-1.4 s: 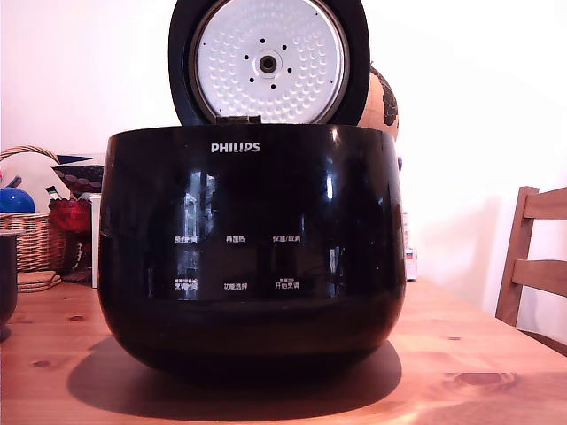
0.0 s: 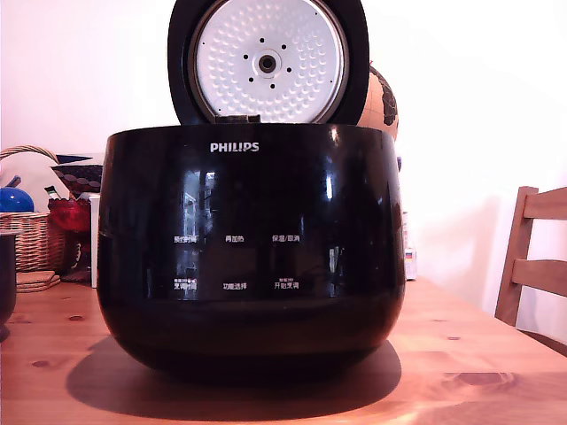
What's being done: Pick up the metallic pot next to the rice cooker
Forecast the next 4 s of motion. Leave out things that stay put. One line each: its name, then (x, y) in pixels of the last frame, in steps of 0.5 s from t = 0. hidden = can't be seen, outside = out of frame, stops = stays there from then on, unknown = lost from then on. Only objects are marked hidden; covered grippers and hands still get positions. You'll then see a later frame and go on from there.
dark metallic pot: (7, 278) (7, 278) (7, 278) (7, 278) (7, 278) (4, 274) hidden (13, 175) (38, 90)

